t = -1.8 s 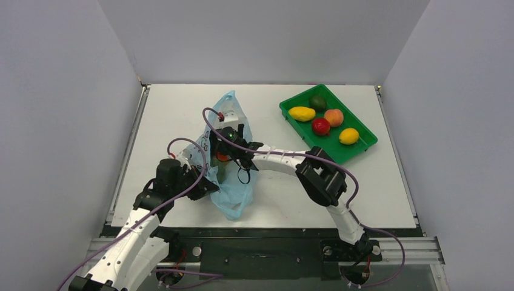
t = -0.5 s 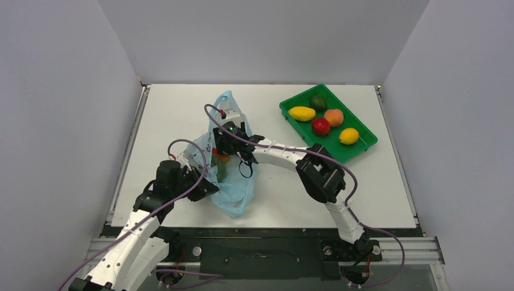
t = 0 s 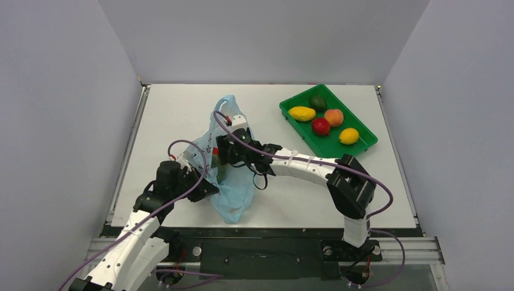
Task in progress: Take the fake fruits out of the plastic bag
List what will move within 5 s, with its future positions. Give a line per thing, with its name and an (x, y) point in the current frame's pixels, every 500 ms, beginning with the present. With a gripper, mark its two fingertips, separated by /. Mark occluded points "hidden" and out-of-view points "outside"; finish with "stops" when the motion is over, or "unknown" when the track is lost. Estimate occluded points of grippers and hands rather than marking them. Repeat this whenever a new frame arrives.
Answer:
dark purple fruit: hidden (232, 162) (313, 138) (329, 141) (333, 149) stops
robot's right gripper: (220, 154)/(237, 149) (225, 161)/(239, 152) (309, 129)/(328, 132) (328, 131)/(346, 138) (327, 142)/(344, 147) (327, 146)/(344, 151) (325, 145)/(345, 151) (327, 132)/(349, 139) (250, 160)/(266, 154) (216, 164)/(227, 158) (233, 159)/(242, 151)

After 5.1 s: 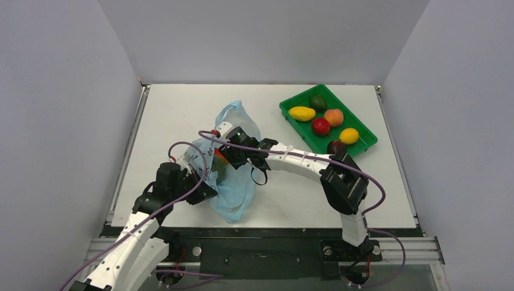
light blue plastic bag: (228, 162) (224, 163) (220, 163) (229, 167) (242, 172) (243, 168) stops
red-orange mango: (222, 157) (221, 159) (219, 161) (230, 158) (244, 153) (242, 153) (241, 154) (240, 154) (239, 154) (237, 155) (234, 154)
green netted melon: (214, 168) hidden hidden hidden (230, 167) (228, 167) (227, 168) (226, 168) (226, 169) (226, 171) (226, 174)
robot's right gripper: (233, 160)/(241, 151) (225, 164)/(236, 153) (214, 168)/(226, 155) (227, 159)/(240, 154) (258, 159)/(273, 159) (240, 150)/(254, 150) (238, 143)/(250, 155) (241, 145)/(251, 156) (243, 146)/(253, 157) (242, 148)/(250, 156) (242, 147)/(247, 151)

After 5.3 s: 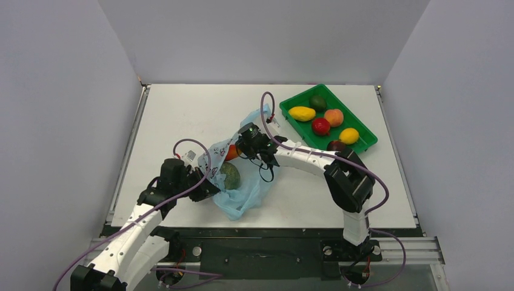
red-orange mango: (232, 153) (233, 157) (240, 158) (281, 128) (315, 111) (320, 124) (326, 136) hidden hidden hidden hidden
robot's right gripper: (238, 144)/(242, 149) (238, 145)/(242, 149) (247, 144)/(252, 147) (272, 118)/(277, 121) (346, 100)/(350, 106) (353, 118)/(359, 122) (339, 122)/(346, 124) (328, 123)/(336, 125) (324, 124)/(342, 127) (306, 123)/(326, 127) (238, 167)/(255, 158)

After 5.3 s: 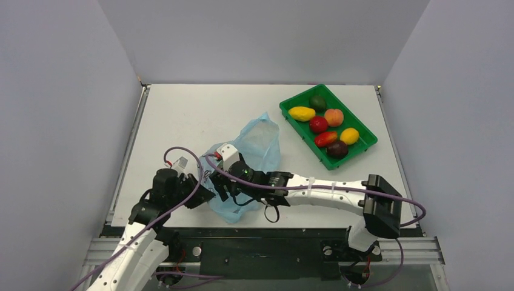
robot's left gripper: (214, 195)/(215, 195) (209, 197)/(209, 197) (208, 198)/(209, 198) (208, 198)/(209, 198) (208, 198)/(209, 198) (209, 197)/(209, 197) (209, 197)/(210, 197) (206, 199)/(214, 195) (197, 166)/(214, 165) (221, 153)/(237, 163) (212, 147)/(213, 148)
robot's right gripper: (216, 186)/(232, 174) (217, 181)/(233, 169) (239, 171)/(256, 164) (232, 176)/(248, 167) (218, 163)/(231, 156) (225, 159)/(241, 151) (243, 176)/(257, 168) (219, 186)/(231, 178) (227, 190)/(240, 184) (237, 191)/(250, 187) (246, 190)/(255, 189)

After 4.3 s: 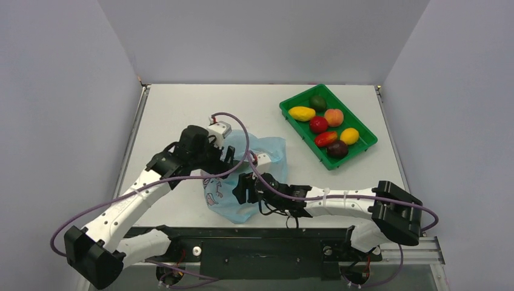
green netted melon: hidden (233, 158) (230, 158) hidden hidden hidden hidden hidden (243, 153) stops
robot's left gripper: (216, 159)/(233, 168) (220, 149)/(221, 150) (208, 158)/(208, 158) (204, 163)/(205, 164) (204, 163)/(204, 164) (203, 163)/(204, 164) (208, 168)/(209, 168) stops
robot's right gripper: (234, 190)/(247, 186) (243, 191)/(253, 189) (251, 166)/(261, 164) (222, 163)/(238, 158) (217, 151)/(237, 144) (225, 143)/(242, 138) (244, 172)/(259, 168) (222, 168)/(230, 165) (212, 157)/(223, 153) (209, 160)/(220, 156) (214, 161)/(217, 160)

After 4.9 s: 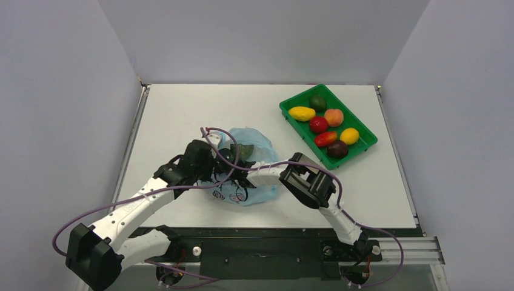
light blue plastic bag: (241, 168) (246, 174) (248, 175) (250, 175) (251, 175) (251, 176) (250, 174) (249, 170) (248, 168) (246, 167) (243, 165)
green netted melon: (241, 151) hidden hidden hidden hidden hidden hidden (251, 154) (250, 157) (249, 160) (259, 146)
robot's left gripper: (208, 168)/(209, 169) (213, 166)/(214, 167) (223, 163)/(224, 163) (224, 167)/(225, 167) (222, 167)/(223, 167) (220, 171)/(221, 172) (223, 161)/(224, 162) (226, 169)/(226, 170) (215, 163)/(215, 163) (211, 159)/(212, 159) (206, 157)/(206, 157)
robot's right gripper: (214, 161)/(217, 160) (226, 161)/(228, 160) (225, 167)/(226, 166) (218, 167)/(219, 166) (215, 164)/(217, 163) (225, 166)/(227, 165) (235, 154)/(237, 153) (237, 142)/(239, 141) (240, 153)/(242, 153) (231, 146)/(233, 145) (227, 131)/(229, 130)

